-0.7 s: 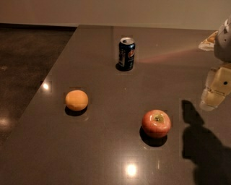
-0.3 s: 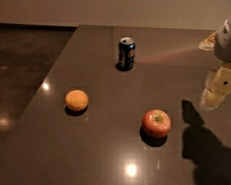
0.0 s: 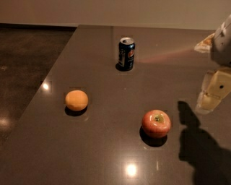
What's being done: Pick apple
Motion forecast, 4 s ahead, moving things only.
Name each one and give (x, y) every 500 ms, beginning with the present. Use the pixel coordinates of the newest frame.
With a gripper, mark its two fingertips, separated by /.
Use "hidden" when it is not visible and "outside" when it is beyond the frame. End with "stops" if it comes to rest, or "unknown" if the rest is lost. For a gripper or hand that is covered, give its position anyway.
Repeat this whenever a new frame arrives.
red apple: (156, 124) (156, 124) (156, 124) (156, 124) (156, 124) (156, 124) (156, 119) (155, 113) (154, 106)
robot gripper: (195, 49)/(201, 112) (176, 61)/(187, 124) (160, 74)/(175, 137) (147, 85)/(166, 147) (143, 91)/(164, 152) (143, 101)/(157, 143) (142, 101)/(154, 135) (141, 96)/(152, 128) (140, 90)/(150, 120)

